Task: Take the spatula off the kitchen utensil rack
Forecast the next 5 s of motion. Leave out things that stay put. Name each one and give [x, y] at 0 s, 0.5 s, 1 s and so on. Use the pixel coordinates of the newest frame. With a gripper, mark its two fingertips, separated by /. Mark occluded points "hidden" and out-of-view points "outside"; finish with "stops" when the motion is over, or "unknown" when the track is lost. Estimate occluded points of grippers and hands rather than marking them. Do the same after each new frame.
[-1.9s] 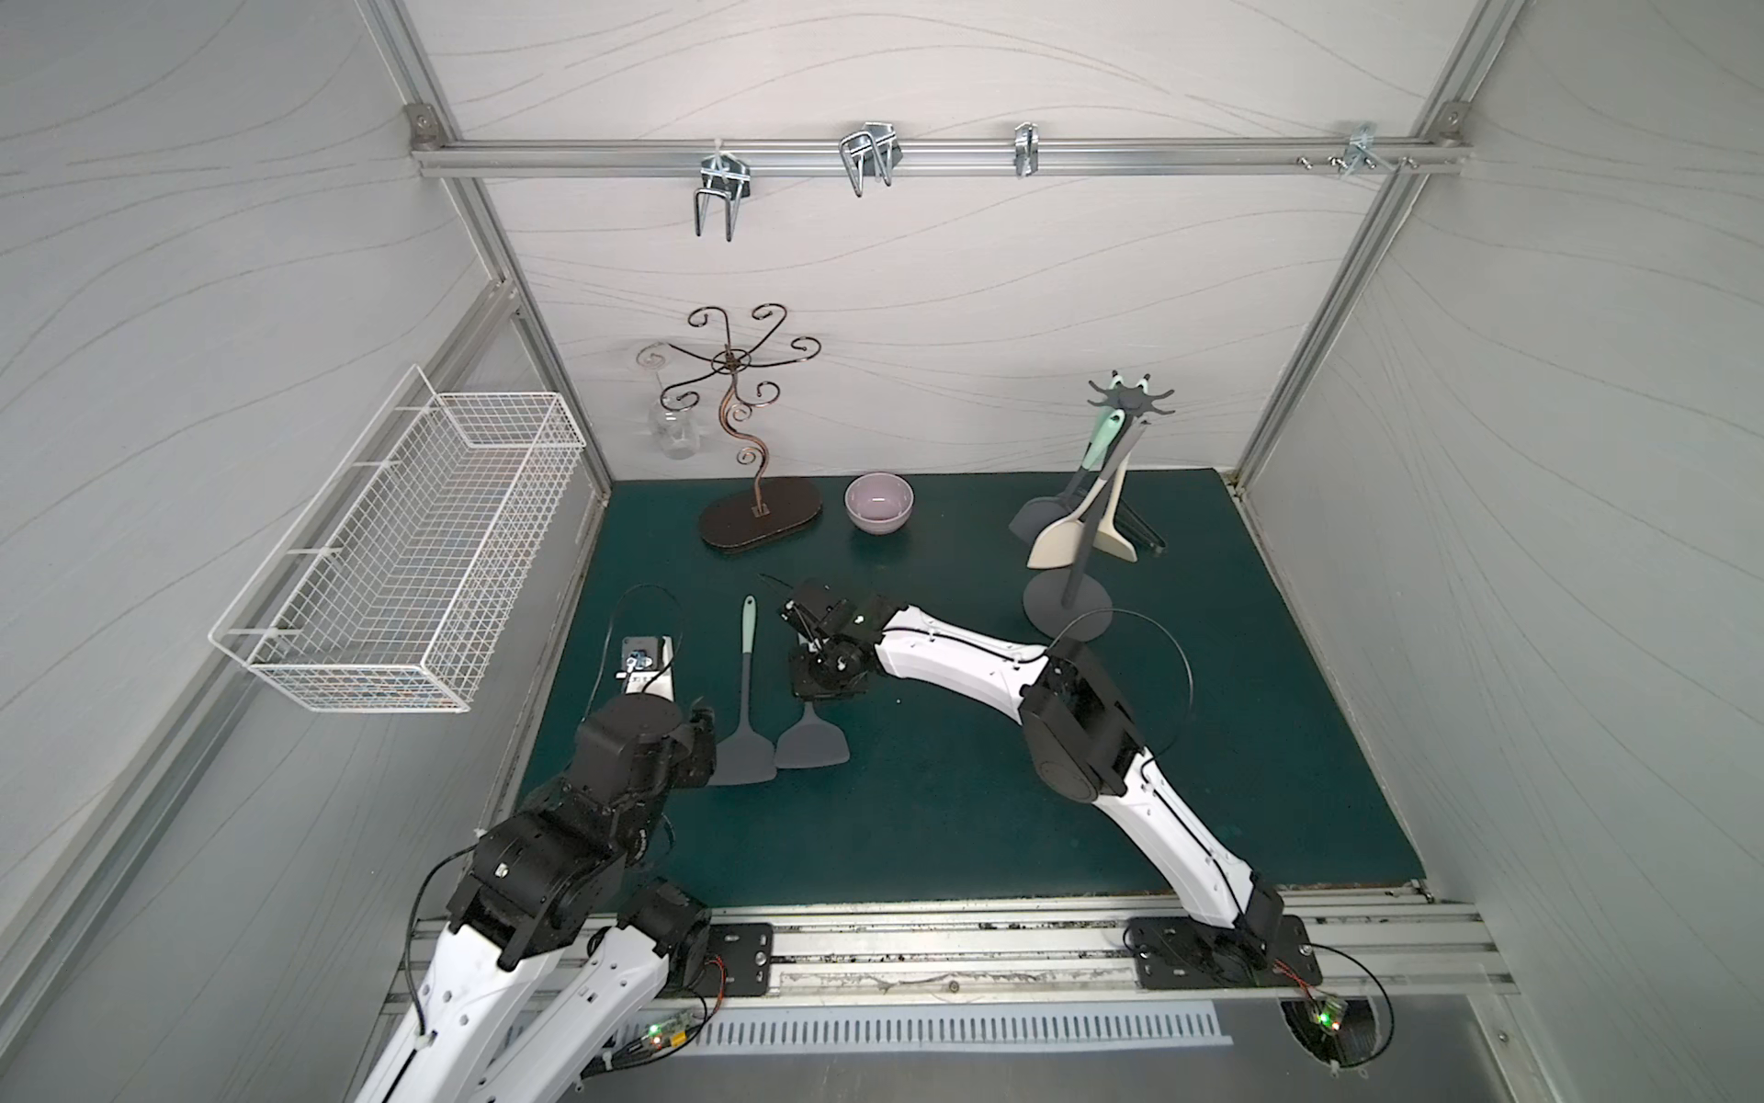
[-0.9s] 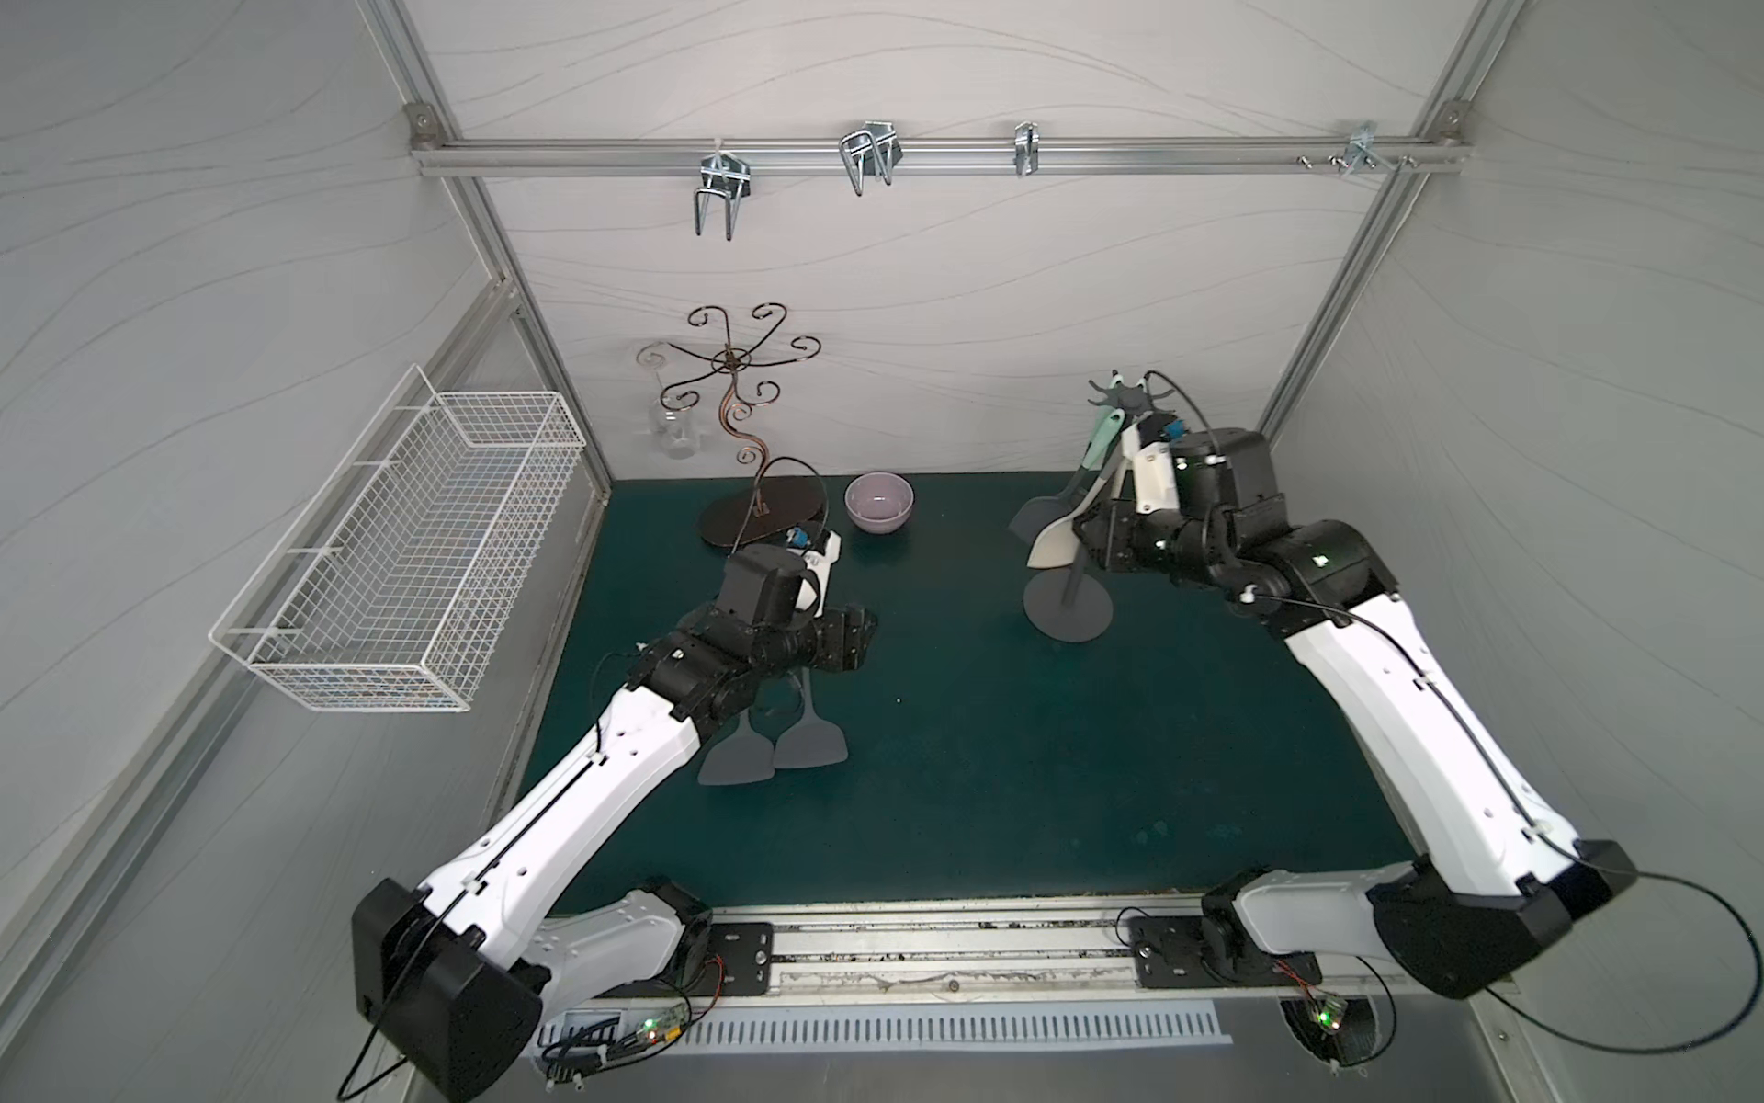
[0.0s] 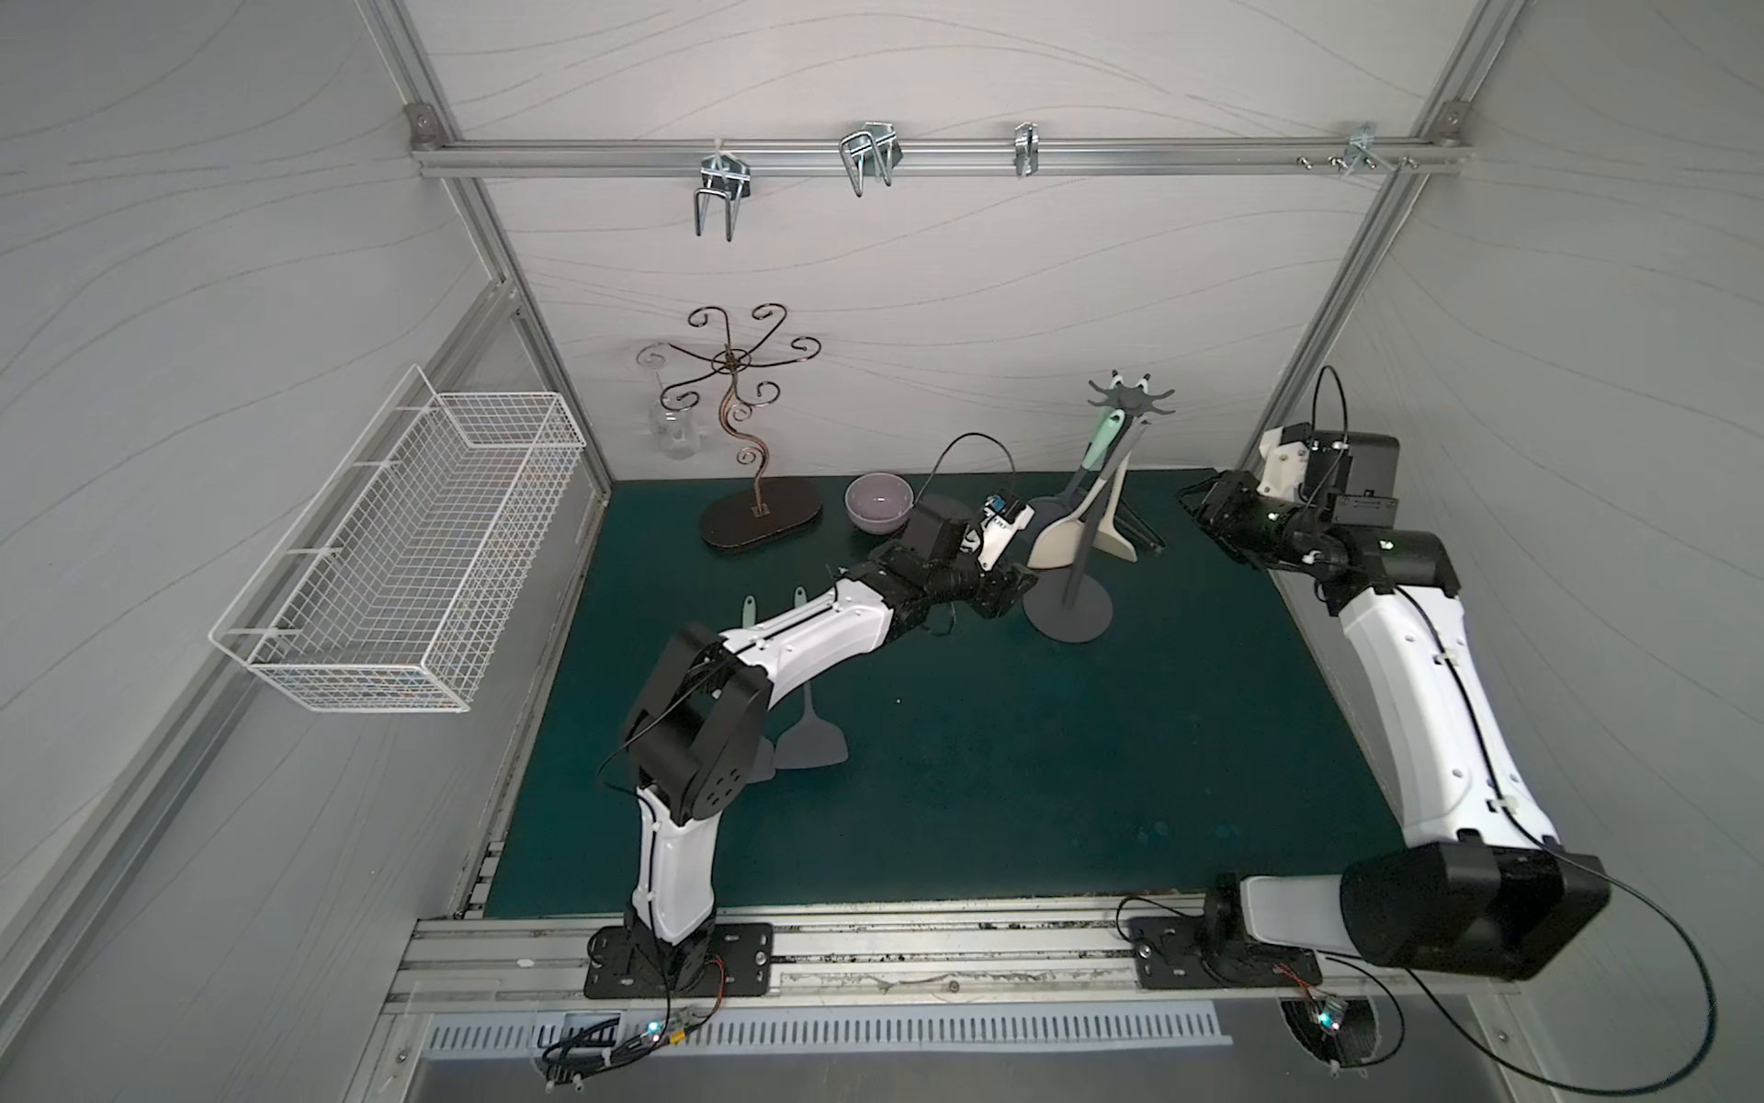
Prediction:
left gripper: [1034, 568]/[1023, 590] [1058, 538]/[1050, 563] [1056, 535]/[1045, 557] [1053, 543]/[1042, 562] [1037, 556]/[1029, 573] [1049, 560]/[1044, 574] [1043, 562]/[1037, 575] [1038, 559]/[1032, 573] [1036, 553]/[1031, 567] [1034, 548]/[1029, 561] [1030, 541]/[1024, 555]
right gripper: [1182, 494]/[1194, 518] [1171, 505]/[1185, 529] [1166, 507]/[1180, 532] [1163, 510]/[1177, 535] [1171, 508]/[1185, 532] [1128, 507]/[1136, 535] [1108, 493]/[1116, 524] [1096, 487]/[1104, 519] [1089, 491]/[1097, 521] stops

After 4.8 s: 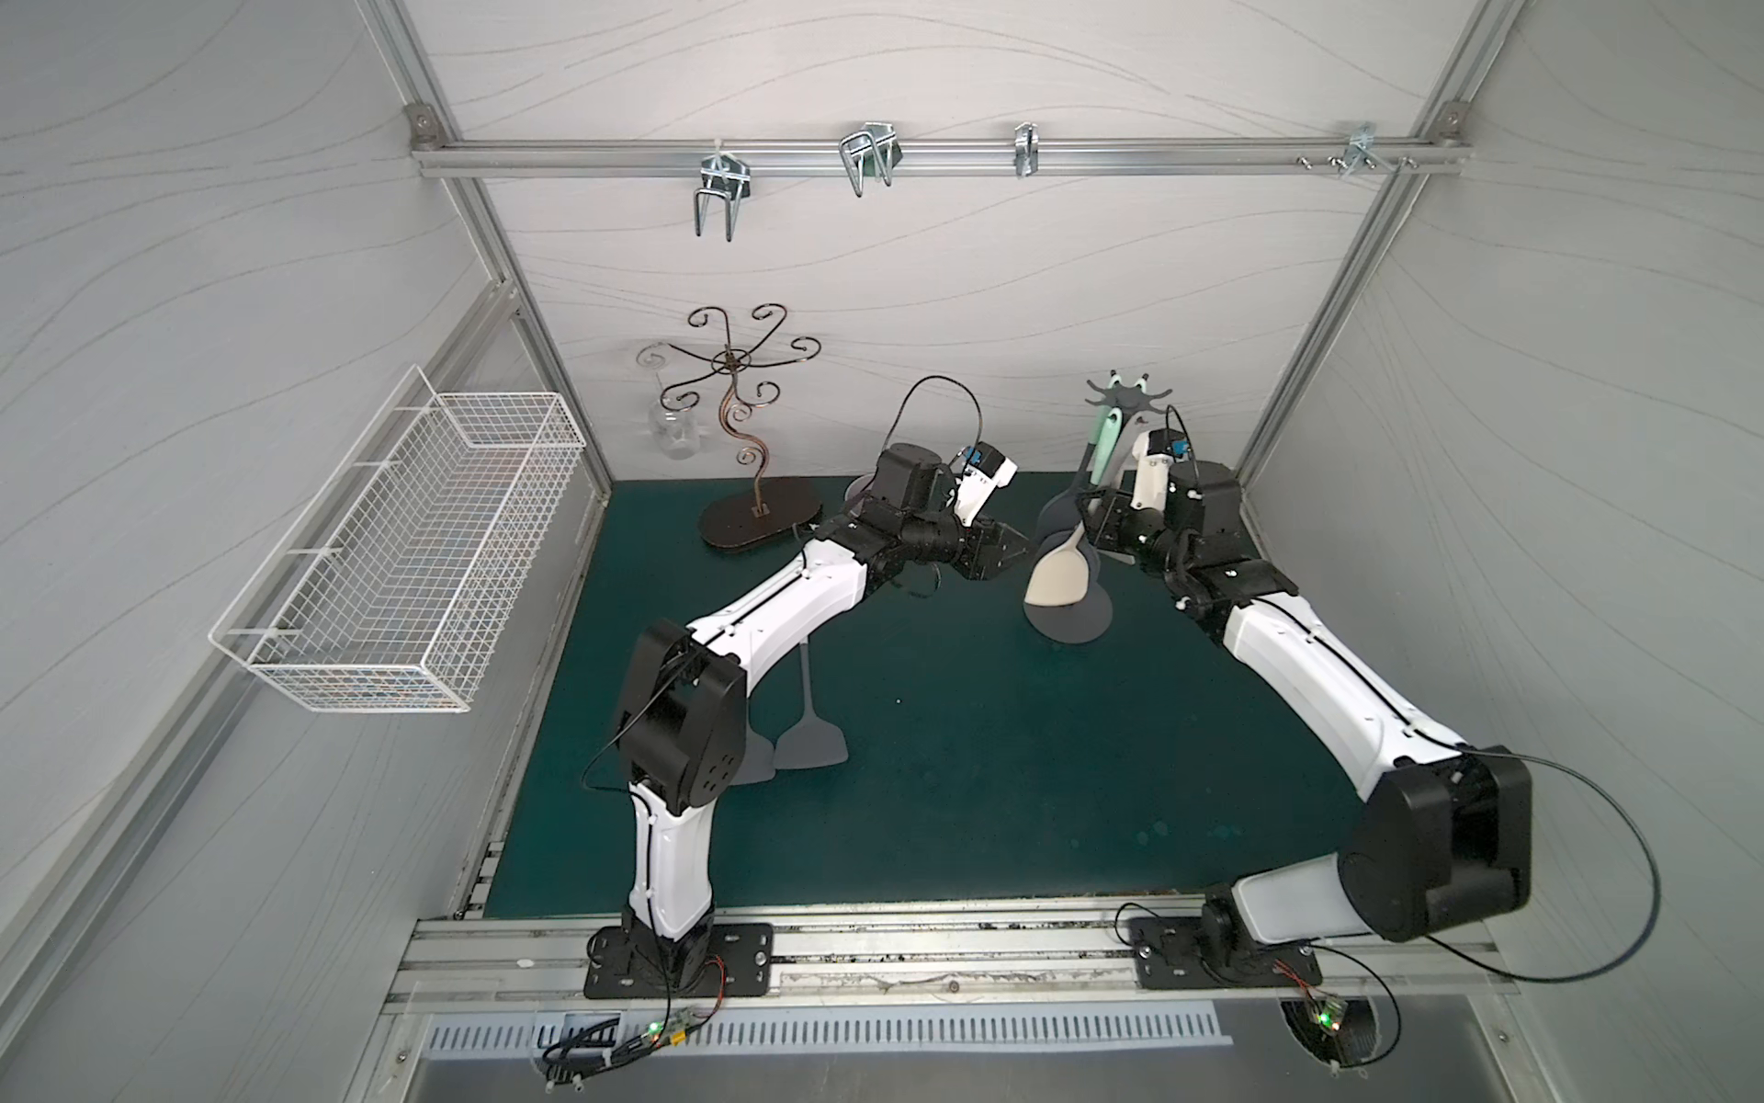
cream spatula with grey handle: [1080, 535] [1092, 548] [1102, 560] [1099, 564] [1099, 570] [1124, 583] [1132, 587] [1132, 587] [1151, 595] [1135, 575] [1116, 554]
left gripper: [1031, 543]/[1025, 557] [1028, 537]/[1022, 551] [1025, 532]/[1020, 546] [1025, 531]/[1020, 544] [1026, 529]/[1020, 543] [1030, 524]/[1024, 538] [1034, 504]/[1028, 516] [1049, 466]/[1043, 475] stops
right gripper: [1078, 496]/[1086, 524] [1097, 510]/[1104, 531] [1113, 522]/[1119, 538] [1107, 526]/[1114, 541] [1104, 530]/[1112, 544] [1118, 532]/[1127, 546] [1126, 535]/[1134, 549] [1129, 538]/[1135, 551] [1125, 530]/[1138, 546] [1118, 509]/[1129, 528] [1111, 488]/[1119, 508]

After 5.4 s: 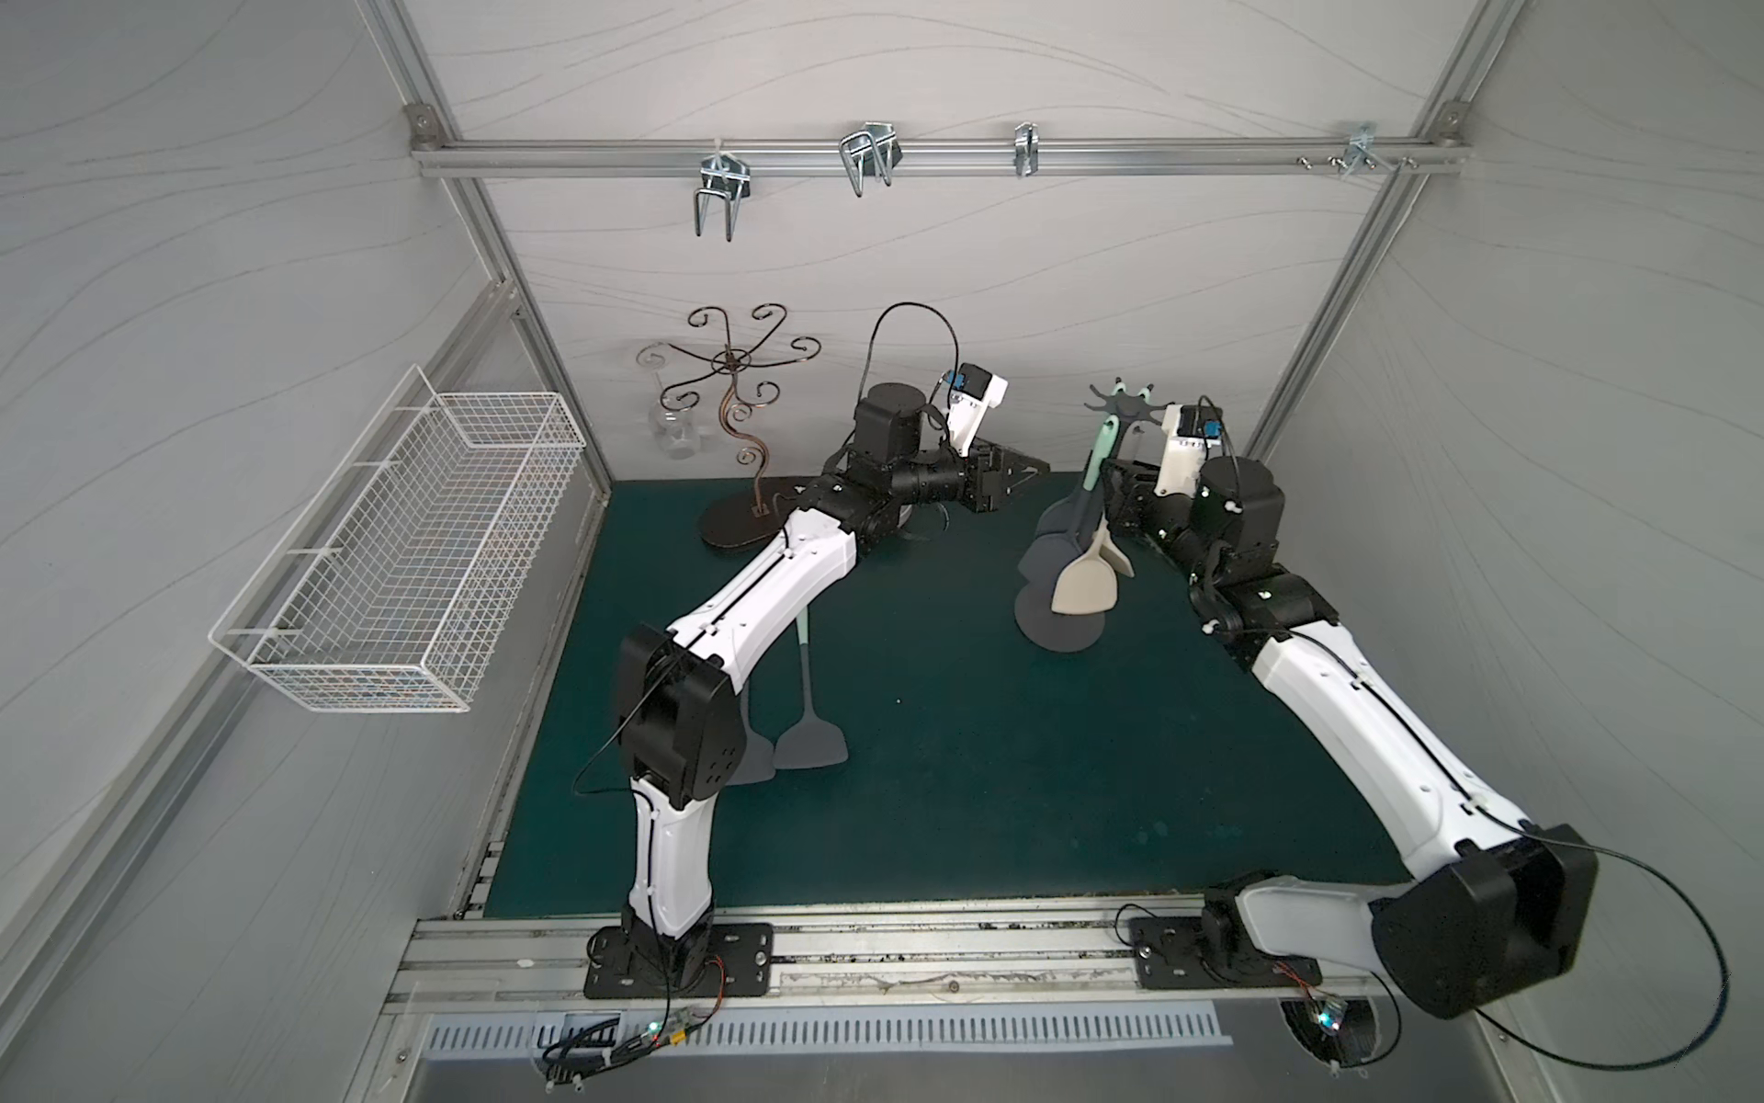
cream spatula with grey handle: [1100, 535] [1088, 537] [1106, 572] [1130, 605] [1142, 619] [1132, 614] [1115, 608] [1096, 601] [1079, 597] [1067, 594] [1059, 588]
grey spatula with mint handle: [1072, 499] [1069, 502] [1078, 511] [1087, 523] [1090, 531] [1085, 526] stops
cream utensil with mint handle: [1116, 513] [1115, 515] [1122, 526] [1139, 532] [1153, 532] [1142, 529] [1134, 526] stops
left gripper: [1050, 463]/[1045, 472] [1042, 461]/[1037, 472] [1039, 461]/[1034, 472] [1043, 457]/[1038, 469] [1066, 476]/[1061, 491] [1137, 571]/[1124, 590] [1130, 559]/[1119, 575] [1114, 554]/[1105, 568] [1101, 551]/[1093, 565] [1090, 550]/[1084, 564] [1081, 545]/[1074, 559]
right gripper: [1105, 469]/[1111, 491] [1105, 475]/[1110, 497] [1116, 490]/[1121, 511] [1133, 498]/[1138, 517] [1142, 496]/[1147, 516] [1130, 495]/[1137, 514] [1122, 488]/[1131, 508] [1126, 472]/[1134, 500] [1149, 401]/[1155, 440] [1142, 383]/[1147, 416] [1131, 398]/[1135, 425]

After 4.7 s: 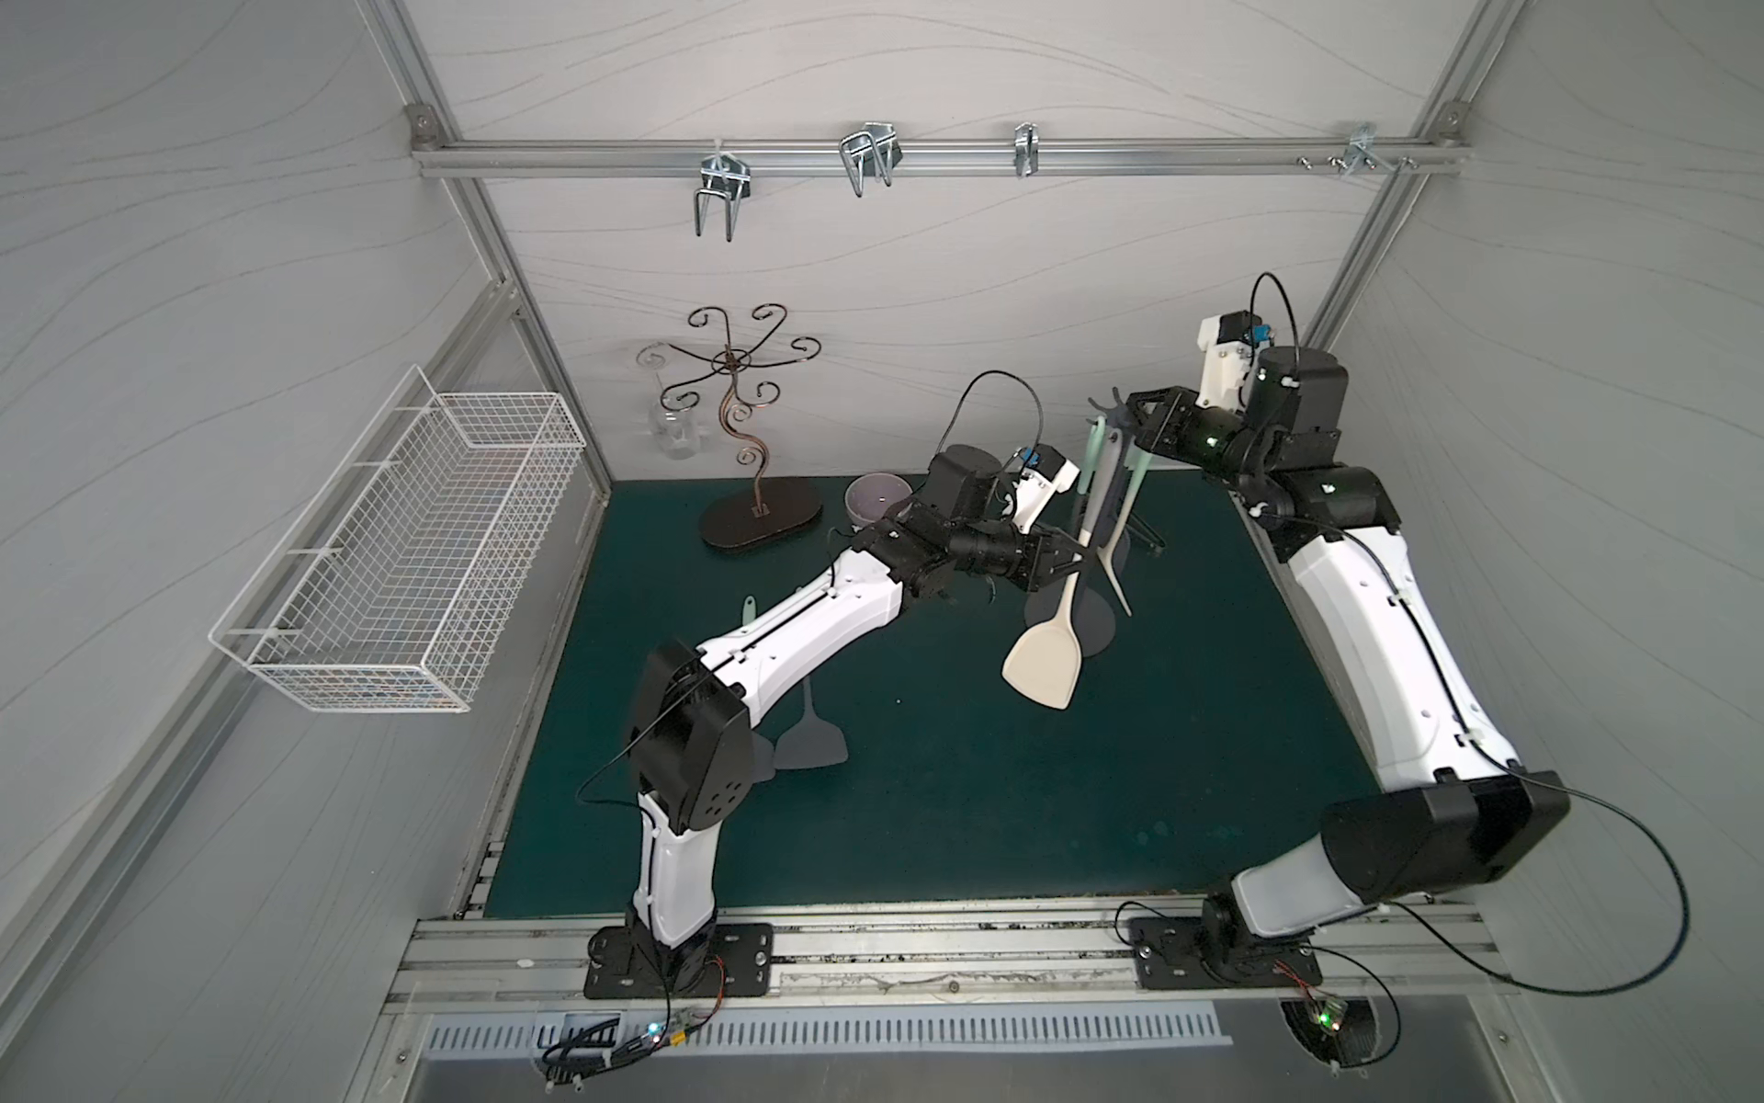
cream spatula with grey handle: [1064, 593] [1056, 585] [1045, 568] [923, 568] [881, 647] [879, 687] stops
left gripper: [1086, 549]/[1080, 563] [1078, 543]/[1069, 557] [1061, 524]/[1056, 538] [930, 524]/[927, 540] [884, 590]/[873, 602] [881, 631]/[868, 638] [878, 641]/[863, 646] [877, 634]/[854, 641] [897, 594]/[872, 610] [946, 515]/[928, 550] [1045, 499]/[1023, 538]
right gripper: [1127, 400]/[1133, 425] [1133, 397]/[1136, 425] [1125, 394]/[1133, 422] [1138, 392]/[1149, 431] [1141, 531]/[1152, 572] [1128, 581]/[1141, 620] [1121, 583]/[1135, 621] [1120, 578]/[1134, 618] [1125, 532]/[1138, 573] [1131, 426]/[1145, 468] [1113, 389]/[1125, 425]

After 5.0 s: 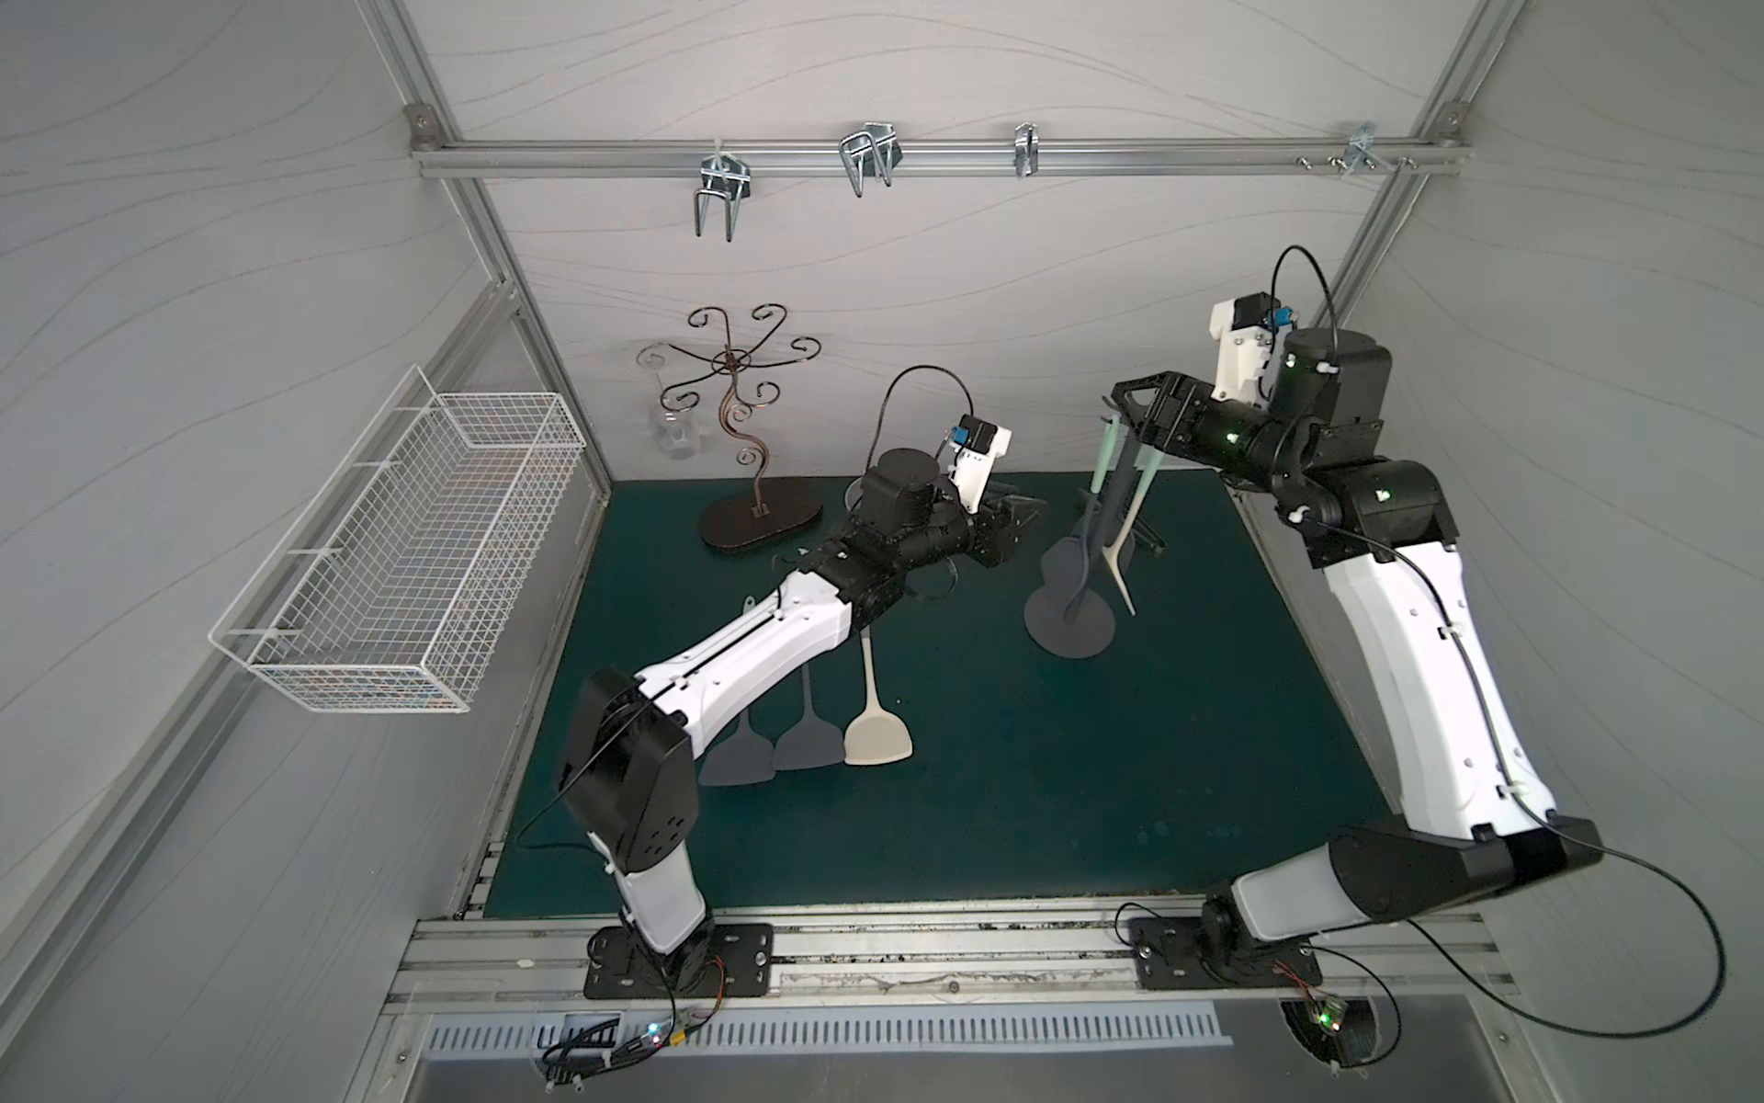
grey spatula with mint handle: [1078, 527] [1078, 527] [1079, 527] [1085, 527] [1062, 529] [996, 543] [904, 557] [779, 622] [717, 659] [693, 674] [681, 687]
left gripper: [1045, 499]/[1023, 538] [1092, 494]/[1075, 527] [1106, 484]/[1093, 509] [1099, 490]/[1090, 505] [1073, 486]/[1067, 500] [1012, 485]/[1004, 499] [918, 494]/[903, 506] [806, 547]/[789, 554] [745, 582]/[726, 585] [714, 600]/[696, 603] [699, 616]/[682, 619]
right gripper: [1113, 389]/[1125, 425] [1113, 394]/[1125, 425] [1113, 403]/[1124, 428] [1125, 421]/[1134, 446] [1129, 425]/[1138, 449] [1148, 398]/[1158, 434] [1172, 442]/[1190, 483] [1109, 587]/[1128, 624] [1043, 684]/[1067, 716] [1004, 704]/[1029, 734] [985, 703]/[1010, 734]

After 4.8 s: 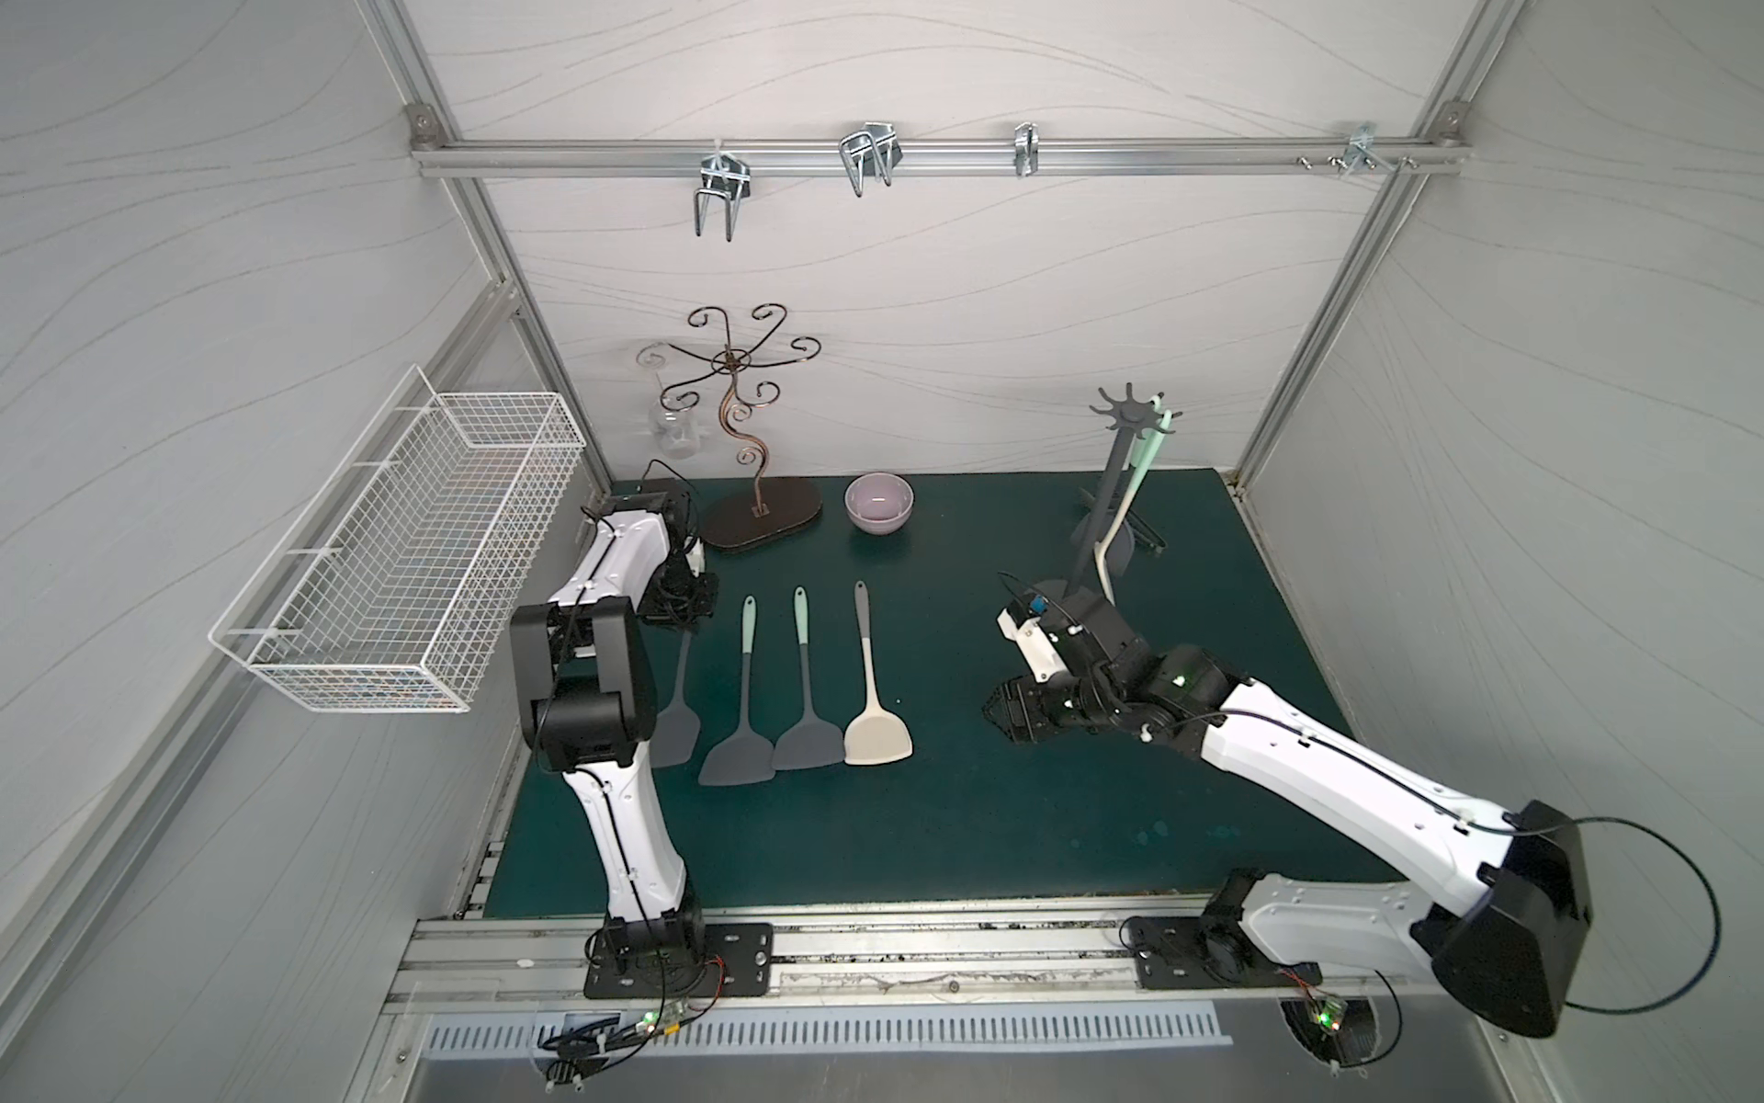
left gripper: [697, 609]/[681, 612] [700, 626]/[684, 629] [705, 639]/[685, 641] [724, 609]/[692, 614] [798, 507]/[775, 525] [973, 505]/[956, 532] [1050, 502]/[1034, 529] [1060, 501]/[1044, 528] [1071, 500]/[1054, 527] [1075, 499]/[1058, 527] [1085, 499]/[1069, 527]
right gripper: [984, 706]/[1009, 736] [987, 700]/[1012, 730] [992, 690]/[1017, 721] [1019, 654]/[1042, 688] [1107, 568]/[1120, 607] [1169, 513]/[1180, 554] [1127, 480]/[1133, 521] [1132, 479]/[1137, 514] [1136, 478]/[1142, 507] [1144, 483]/[1150, 505] [1155, 485]/[1160, 505]

